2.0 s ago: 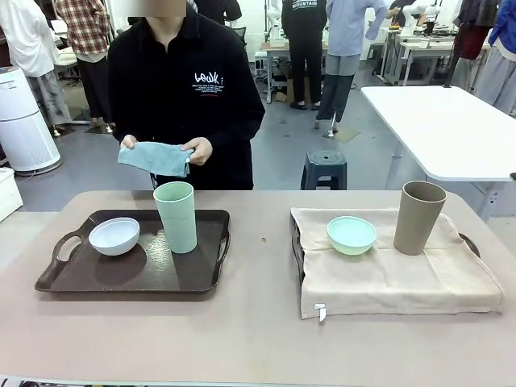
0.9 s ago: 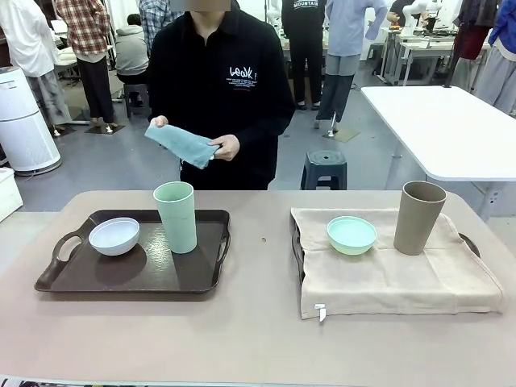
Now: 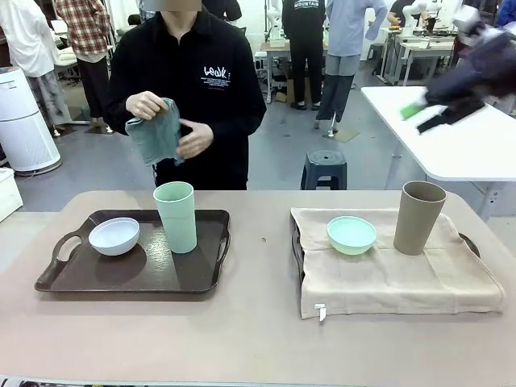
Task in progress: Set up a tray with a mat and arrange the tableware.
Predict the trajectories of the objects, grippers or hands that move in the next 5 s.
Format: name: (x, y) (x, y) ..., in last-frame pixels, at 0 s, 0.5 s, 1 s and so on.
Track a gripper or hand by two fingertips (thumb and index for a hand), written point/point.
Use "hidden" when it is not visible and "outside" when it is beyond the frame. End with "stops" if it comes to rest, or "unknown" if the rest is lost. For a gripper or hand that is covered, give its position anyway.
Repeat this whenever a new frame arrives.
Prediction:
light blue cloth mat: (156, 133) (171, 135) (178, 139) (184, 145) (190, 151) (189, 151) (189, 152) (186, 156) (185, 152) (179, 155) (181, 143)
hand on the left: (163, 102)/(168, 108) (167, 105)/(168, 110) (159, 109)/(159, 115) (161, 110)/(163, 119) (170, 108)/(175, 123) (172, 109)/(177, 124) (173, 110)/(178, 124) (173, 119)/(179, 128) (169, 120)/(174, 129) (149, 121)/(152, 129) (126, 117)/(130, 125)
hand on the right: (179, 121)/(177, 143) (179, 102)/(176, 112) (188, 104)/(184, 111) (186, 108)/(184, 114) (175, 114)/(177, 119) (175, 112)/(178, 119) (176, 110)/(179, 119) (178, 118)/(183, 124) (188, 124)/(192, 130) (210, 128)/(213, 135) (237, 126)/(239, 134)
robot's left gripper: outside outside (29, 159)/outside (77, 167)/(30, 183) (92, 171)/(46, 184) (113, 168)/(71, 180) (114, 174)/(73, 184) (101, 189)/(63, 188) (102, 192)/(64, 192) (109, 203)/(75, 203) (120, 209)/(88, 208)
robot's right gripper: (412, 130)/(395, 116) (356, 128)/(337, 125) (304, 144)/(295, 146) (255, 165)/(246, 168) (247, 175)/(243, 190) (224, 185)/(224, 205) (226, 184)/(226, 204) (213, 190)/(216, 210) (211, 192)/(213, 212) (200, 195)/(202, 214) (186, 202)/(188, 220)

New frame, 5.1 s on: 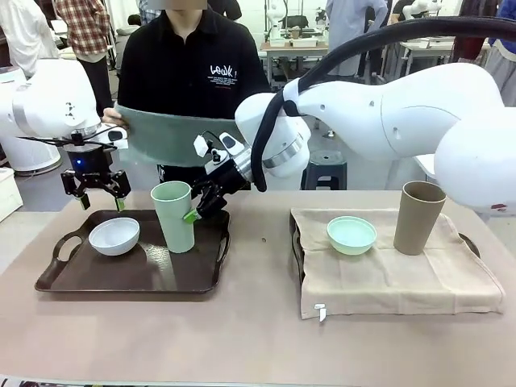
white bowl: (115, 236) (115, 236) (115, 236) (115, 236) (118, 236) (121, 235) (109, 220) (81, 185) stops
tall green cup: (174, 216) (173, 214) (171, 214) (170, 213) (168, 212) (167, 211) (161, 195) (153, 156) stops
light blue cloth mat: (182, 139) (169, 140) (183, 136) (197, 131) (184, 135) (171, 139) (178, 145) (194, 158) (193, 152) (165, 186) (143, 223)
hand on the left: (122, 116)/(127, 124) (157, 94)/(163, 102) (161, 101)/(165, 110) (165, 109)/(168, 117) (166, 106)/(165, 114) (168, 102)/(163, 111) (178, 110)/(172, 119) (173, 119)/(171, 126) (123, 108)/(124, 118) (79, 162)/(77, 176) (37, 218)/(35, 229)
hand on the right: (242, 126)/(244, 133) (197, 131)/(199, 139) (196, 119)/(195, 126) (196, 106)/(191, 112) (184, 104)/(181, 112) (172, 102)/(171, 111) (184, 111)/(182, 120) (214, 118)/(211, 126) (252, 118)/(250, 127) (228, 189)/(231, 198) (218, 224)/(215, 235)
robot's left gripper: (120, 210)/(88, 208) (122, 223)/(91, 221) (121, 230)/(89, 228) (117, 235)/(91, 234) (113, 239)/(97, 238) (106, 240)/(102, 240) (104, 237)/(103, 237) (63, 194)/(62, 194) (52, 188)/(50, 188) (56, 188)/(54, 188) (56, 187)/(54, 187)
robot's right gripper: (184, 203)/(186, 221) (180, 203)/(182, 221) (177, 211)/(179, 227) (169, 216)/(171, 231) (164, 222)/(165, 227) (164, 218)/(166, 228) (165, 215)/(168, 230) (154, 165)/(158, 184) (158, 160)/(162, 181) stops

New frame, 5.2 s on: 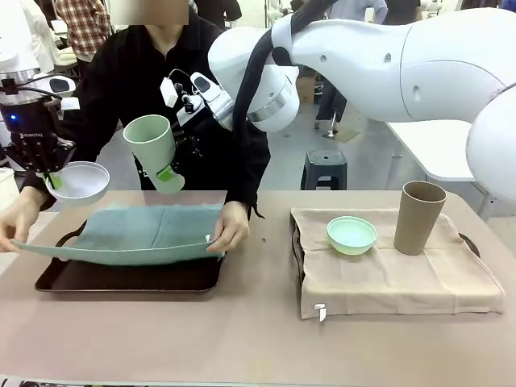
white bowl: (78, 183) (78, 183) (78, 183) (78, 183) (78, 183) (78, 183) (97, 209) (106, 220) (111, 226) (116, 234) (117, 233)
tall green cup: (154, 153) (154, 153) (154, 153) (154, 153) (154, 153) (154, 153) (166, 174) (171, 185) (174, 194) (179, 209) (179, 215)
light blue cloth mat: (134, 237) (134, 268) stops
hand on the left: (20, 241)/(19, 251) (31, 254)/(24, 278) (66, 215)/(69, 225) (105, 196)/(101, 200) (112, 182)/(118, 190) (174, 179)/(173, 183) outside outside outside (204, 172)/(201, 177) (222, 160)/(219, 165)
hand on the right: (214, 239)/(208, 250) (209, 250)/(215, 267) (233, 215)/(239, 226) (225, 194)/(235, 198) (230, 187)/(236, 189) (250, 184)/(255, 187) (245, 182)/(250, 185) (239, 183)/(244, 186) (242, 183)/(247, 186) (271, 179)/(275, 184) (289, 180)/(293, 185)
robot's left gripper: (56, 187)/(54, 187) (56, 187)/(54, 187) (56, 187)/(54, 187) (56, 187)/(54, 187) (56, 187)/(54, 187) (56, 187)/(54, 187) (70, 207)/(68, 207) (88, 227)/(86, 228) (92, 233)/(90, 233) (98, 240)/(96, 240) (101, 237)/(94, 238)
robot's right gripper: (156, 158)/(160, 178) (156, 158)/(160, 178) (156, 158)/(160, 178) (156, 158)/(160, 178) (156, 158)/(160, 178) (156, 158)/(160, 178) (164, 175)/(166, 193) (167, 190)/(168, 206) (172, 198)/(174, 214) (175, 213)/(177, 228) (176, 218)/(179, 233)

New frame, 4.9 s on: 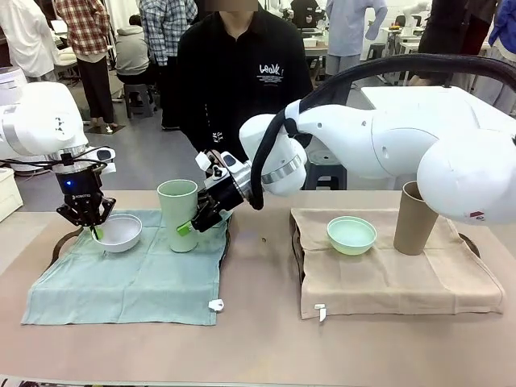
hand on the left: (219, 162)/(216, 167) (232, 152)/(228, 158) (225, 148)/(222, 155) (227, 150)/(224, 156) (232, 153)/(226, 157) (223, 153)/(217, 157) (204, 166)/(197, 170) (206, 171)/(198, 174) (213, 169)/(206, 173) stops
hand on the right: (289, 179)/(293, 185) (287, 182)/(291, 186) (283, 185)/(288, 189) (282, 187)/(287, 189) (284, 188)/(289, 190) (284, 188)/(289, 190) outside outside outside outside outside
robot's left gripper: (99, 238)/(97, 238) (106, 237)/(88, 238) (105, 231)/(72, 234) (84, 227)/(57, 227) (85, 217)/(58, 213) (88, 204)/(61, 199) (90, 209)/(63, 204) (90, 208)/(63, 203) (95, 195)/(70, 199) (81, 172)/(61, 185) (59, 112)/(60, 145)
robot's right gripper: (176, 219)/(178, 233) (179, 217)/(181, 233) (194, 210)/(195, 227) (209, 199)/(205, 215) (268, 175)/(243, 186) (320, 179)/(278, 191) (309, 174)/(272, 186) (309, 174)/(273, 186) (381, 163)/(336, 156) (480, 170)/(427, 151) (471, 137)/(460, 93)

